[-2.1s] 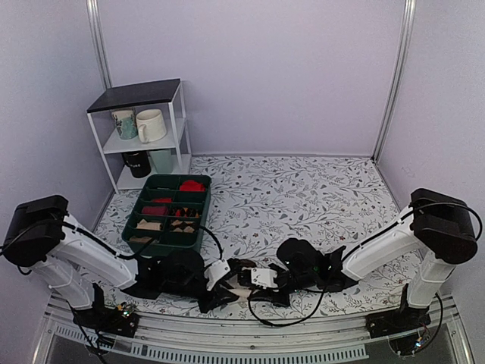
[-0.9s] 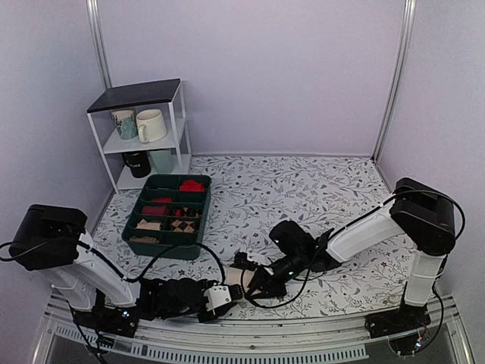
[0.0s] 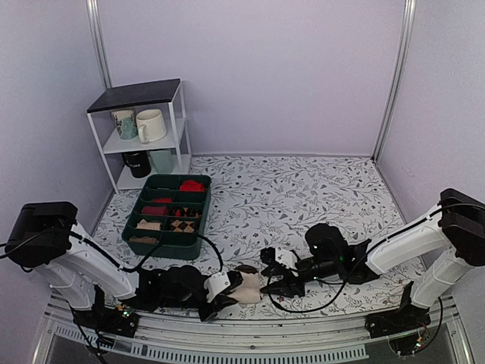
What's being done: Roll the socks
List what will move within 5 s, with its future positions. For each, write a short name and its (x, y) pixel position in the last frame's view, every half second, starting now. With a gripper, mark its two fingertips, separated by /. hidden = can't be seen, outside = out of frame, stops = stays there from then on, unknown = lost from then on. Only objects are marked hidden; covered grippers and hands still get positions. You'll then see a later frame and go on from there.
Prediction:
beige and brown socks: (246, 285) (249, 285) (250, 285) (250, 286) (250, 286) (251, 286) (253, 286) stops
robot's left gripper: (235, 299)/(235, 300) (240, 299)/(241, 300) (241, 299)/(242, 301) (242, 299)/(243, 301) stops
robot's right gripper: (261, 291)/(261, 275) (253, 303)/(252, 285) (257, 303)/(257, 291) (253, 293)/(255, 277) (254, 298)/(255, 285) (256, 301)/(257, 289) (258, 304)/(261, 287) (264, 302)/(267, 284) (262, 305)/(264, 291) (261, 305)/(264, 292) (261, 301)/(262, 286)

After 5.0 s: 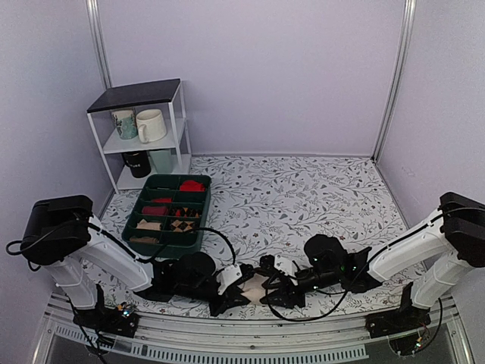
beige and brown socks: (255, 287) (255, 287) (255, 288) (257, 289) (259, 288) (259, 288) (259, 288) (260, 288) (263, 288) (269, 287) (273, 287)
robot's left gripper: (246, 300)/(246, 301) (246, 300)/(246, 301) (246, 297)/(247, 301) (234, 274)/(241, 309) (244, 282)/(247, 315) (243, 279)/(246, 309) (244, 288)/(246, 316) (251, 289)/(253, 310) (254, 295)/(254, 297) (261, 294)/(261, 296) (265, 294)/(265, 296)
robot's right gripper: (261, 302)/(262, 287) (260, 303)/(262, 292) (259, 301)/(260, 298) (261, 298)/(261, 296) (261, 297)/(262, 296) (262, 297)/(262, 296) (261, 297)/(262, 296) (262, 297)/(262, 296) (263, 296)/(264, 295) (282, 287)/(287, 280) (276, 305)/(281, 288)

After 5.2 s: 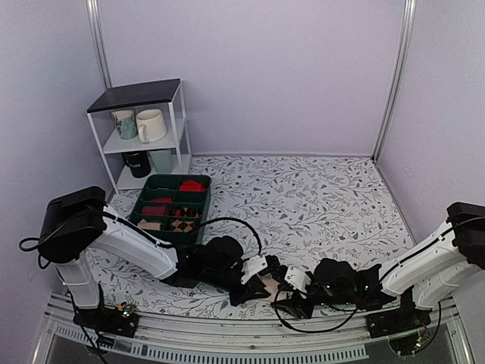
beige and brown socks: (274, 287) (274, 287) (265, 288) (266, 288) (267, 288) (267, 288) (269, 288) (277, 288) (286, 287) (285, 287) (281, 285)
robot's left gripper: (265, 294)/(265, 296) (264, 293)/(265, 295) (247, 287)/(250, 296) (245, 282)/(246, 296) (254, 277)/(256, 297) (259, 280)/(260, 295) (262, 283)/(263, 297) (271, 288)/(271, 290) stops
robot's right gripper: (271, 304)/(278, 287) (271, 299)/(275, 292) (268, 296)/(270, 292) (270, 294)/(271, 292) (271, 294)/(272, 292) (271, 294)/(272, 293) (271, 294)/(273, 293) (276, 292)/(281, 287) (293, 283)/(302, 277) (293, 282)/(308, 279) (289, 283)/(291, 283)

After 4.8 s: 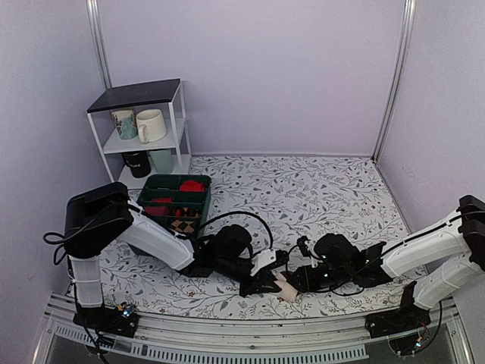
beige and brown socks: (284, 287) (276, 282) (269, 277) (270, 275) (270, 275) (270, 275) (269, 275) (263, 275) stops
robot's left gripper: (275, 289)/(275, 290) (263, 285)/(264, 286) (258, 280)/(259, 282) (260, 280)/(261, 282) (262, 280)/(263, 282) (262, 280)/(263, 282) (257, 275)/(261, 281) (233, 270)/(241, 291) (246, 264)/(251, 288) (248, 266)/(252, 289) (254, 268)/(256, 284)
robot's right gripper: (287, 283)/(294, 282) (284, 272)/(284, 272) (263, 269)/(267, 267) (281, 259)/(290, 251) (282, 276)/(287, 263) (275, 285)/(279, 272) (272, 281)/(273, 277) (267, 281)/(269, 279) stops

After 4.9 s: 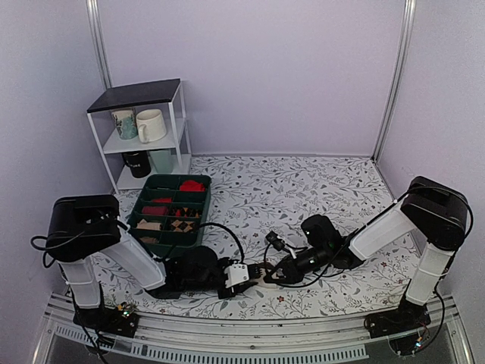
beige and brown socks: (262, 275) (264, 275) (268, 276) (273, 279) (277, 280) (278, 280) (278, 280) (276, 280) (258, 244) (227, 210) (189, 212)
robot's left gripper: (253, 269)/(255, 283) (256, 274)/(257, 278) (259, 275)/(259, 279) (264, 280)/(265, 284) (266, 282)/(267, 285) (267, 282)/(267, 286) (267, 283)/(267, 286) (265, 279)/(266, 285) (223, 245)/(233, 269) (164, 193)/(192, 214) (112, 187)/(143, 186)
robot's right gripper: (267, 282)/(268, 280) (268, 282)/(269, 280) (269, 280)/(273, 275) (285, 265)/(291, 251) (284, 278)/(291, 261) (277, 285)/(285, 271) (275, 285)/(280, 277) (274, 282)/(276, 279) (271, 260)/(273, 257) (227, 199)/(228, 195) (189, 207)/(190, 203)

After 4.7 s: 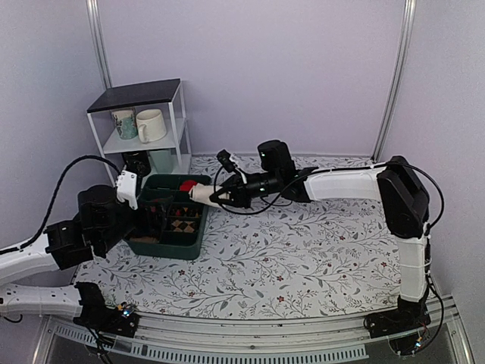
beige and brown socks: (208, 196) (176, 224) (174, 233) (180, 237) (188, 244) (191, 251) stops
green divided organizer tray: (167, 216) (167, 216) (167, 216) (168, 217) (173, 221) (177, 226) (178, 225) stops
robot's left gripper: (140, 189)/(171, 199) (111, 191)/(141, 188) (115, 192)/(144, 190) (117, 191)/(146, 191) (119, 191)/(148, 191) (124, 192)/(152, 193) stops
robot's right gripper: (210, 199)/(212, 195) (178, 231)/(179, 227) (177, 235)/(179, 230) (183, 244)/(184, 238) (195, 255)/(197, 249) (192, 258)/(193, 252) (191, 258)/(193, 251) (191, 257)/(195, 246) (191, 258)/(196, 244) (190, 250)/(199, 234) (247, 189)/(270, 178)

